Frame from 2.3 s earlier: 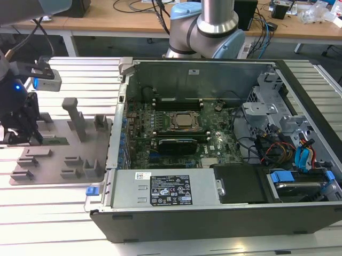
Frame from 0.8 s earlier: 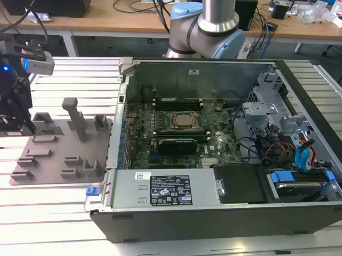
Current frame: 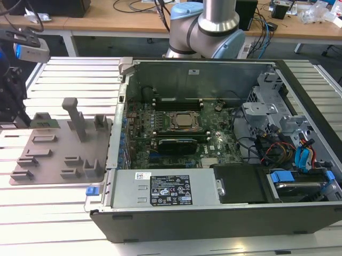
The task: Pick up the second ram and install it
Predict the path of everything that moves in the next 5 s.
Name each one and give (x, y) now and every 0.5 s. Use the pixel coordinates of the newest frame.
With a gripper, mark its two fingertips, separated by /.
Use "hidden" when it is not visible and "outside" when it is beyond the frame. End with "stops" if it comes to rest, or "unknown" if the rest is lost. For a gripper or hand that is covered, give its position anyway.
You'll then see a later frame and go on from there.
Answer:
green RAM stick: (22, 124) (20, 120) (16, 115) (12, 109) (5, 101) (7, 97) (18, 97) (41, 97) (56, 97) (70, 97) (82, 97)
gripper: (29, 124)/(29, 125) (27, 120)/(26, 122) (23, 115)/(22, 116) (19, 109)/(18, 110) (12, 99)/(11, 100) (12, 96)/(11, 98) (28, 97)/(27, 98) (46, 97)/(46, 98) (64, 97)/(64, 98) (79, 96)/(79, 98) (90, 96)/(89, 97)

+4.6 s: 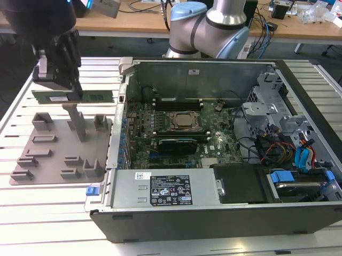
green RAM stick: (73, 97) (84, 97) (100, 96) (111, 96) (121, 95) (134, 95) (147, 94) (157, 94) (166, 96) (175, 97) (183, 99)
gripper: (81, 96)/(81, 98) (92, 96)/(92, 97) (106, 95)/(105, 97) (117, 95)/(117, 96) (126, 94)/(126, 96) (142, 92)/(142, 93) (152, 92)/(152, 94) (168, 92)/(169, 93) (180, 94)/(180, 95) (189, 97)/(189, 99) (190, 99)/(190, 100)

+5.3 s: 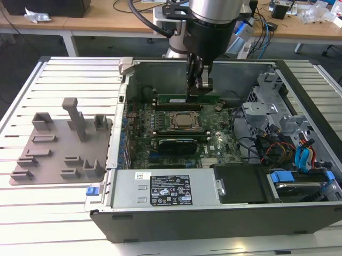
green RAM stick: (189, 100) (189, 100) (188, 101) (188, 104) (187, 110) (186, 114) (186, 117) (185, 120) (185, 124) stops
gripper: (190, 99)/(190, 100) (190, 99)/(190, 100) (190, 99)/(190, 100) (190, 103)/(190, 104) (188, 109)/(189, 111) (188, 114)/(188, 115) (187, 116)/(188, 118) (187, 120)/(187, 121) (186, 123)/(187, 125) stops

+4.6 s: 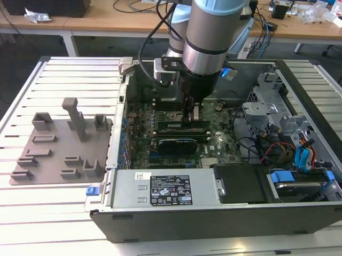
green RAM stick: (184, 125) (183, 126) (183, 128) (183, 130) stops
gripper: (185, 124)/(185, 125) (184, 125)/(185, 126) (184, 127)/(184, 128) (184, 128)/(184, 129) stops

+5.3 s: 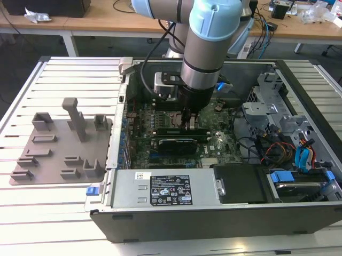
gripper: (184, 131)/(184, 132) (184, 125)/(185, 128) (185, 119)/(185, 119) (185, 119)/(185, 119) (191, 121)/(191, 121) (200, 125)/(200, 125) (201, 127)/(201, 128) (201, 128)/(201, 128) (188, 128)/(188, 128) (176, 128)/(176, 128) (172, 129)/(172, 129)

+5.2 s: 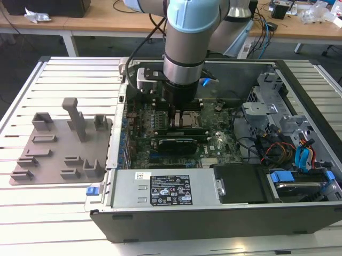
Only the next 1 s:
gripper: (172, 129)/(172, 129) (172, 122)/(172, 122) (173, 116)/(173, 116)

